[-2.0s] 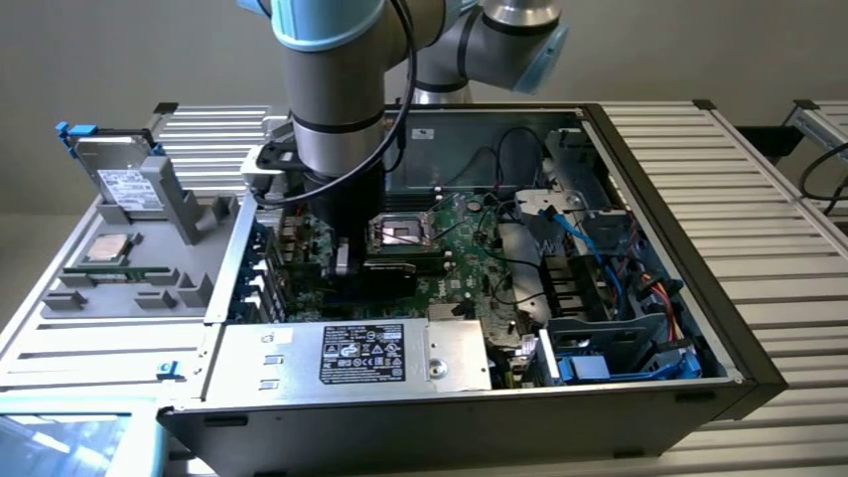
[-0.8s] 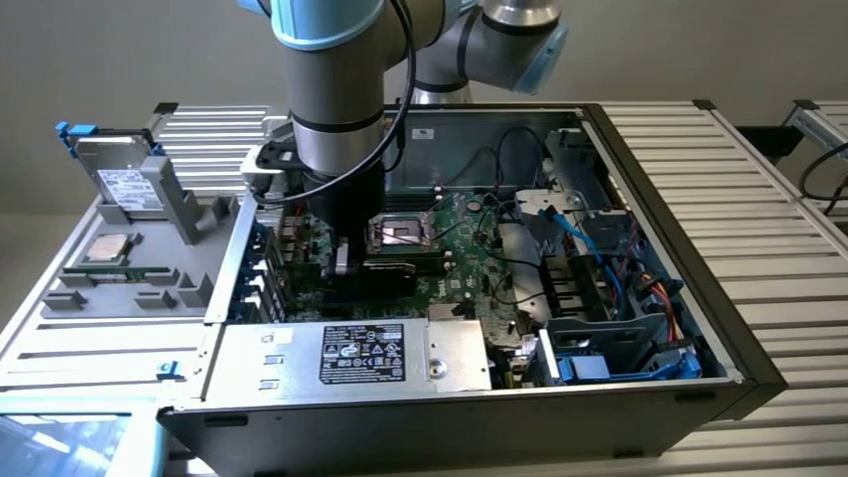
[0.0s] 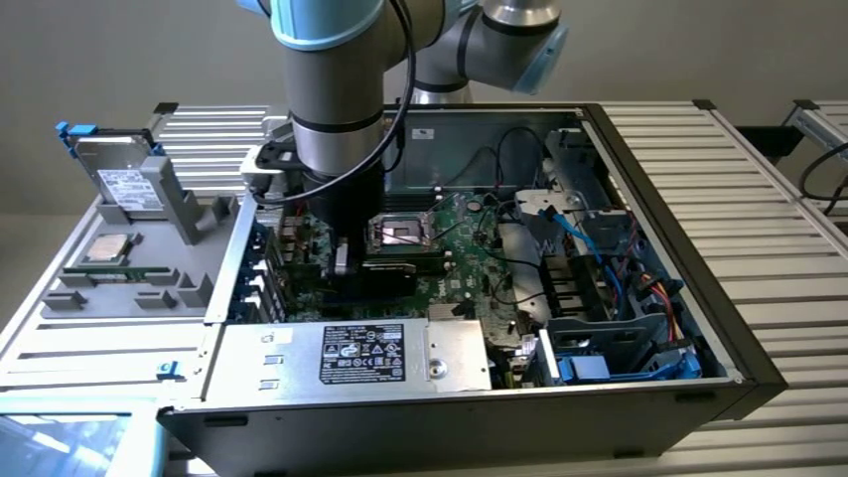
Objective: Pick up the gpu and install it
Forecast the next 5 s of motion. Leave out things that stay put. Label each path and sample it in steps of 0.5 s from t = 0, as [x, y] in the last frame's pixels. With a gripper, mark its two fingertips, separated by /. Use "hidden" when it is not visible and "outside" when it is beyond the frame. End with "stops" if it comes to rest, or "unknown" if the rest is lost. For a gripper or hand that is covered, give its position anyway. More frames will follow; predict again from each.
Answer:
gripper: [359, 279]/[356, 295] [359, 275]/[357, 291] [357, 264]/[355, 280] [356, 253]/[353, 269] [354, 242]/[351, 258] [354, 242]/[351, 258] [354, 242]/[351, 258] [354, 245]/[352, 255] [353, 249]/[353, 250] [342, 253]/[341, 254] [339, 256]/[338, 257]

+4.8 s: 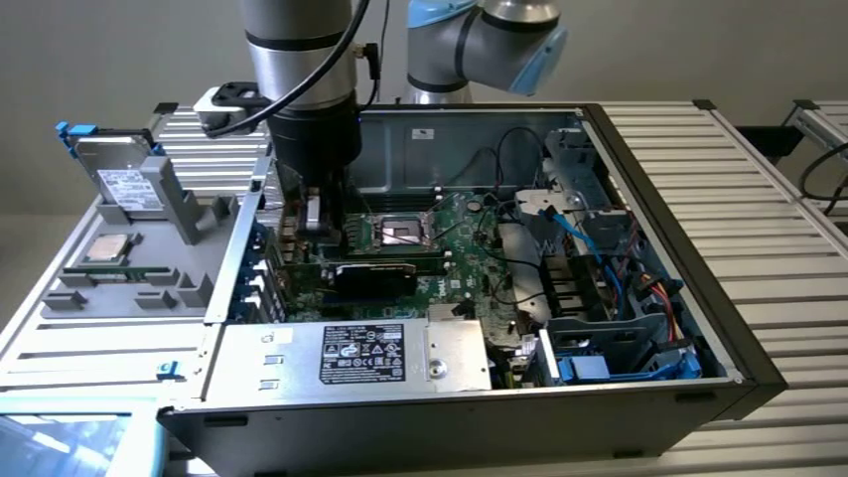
gripper: [338, 255]/[338, 256] [338, 259]/[338, 260] [340, 264]/[339, 265] [341, 266]/[340, 268] [341, 267]/[341, 268] [340, 268]/[339, 270] [341, 259]/[341, 260] [358, 257]/[358, 258] [369, 261]/[369, 262] [370, 266]/[370, 267] [370, 269]/[370, 271]

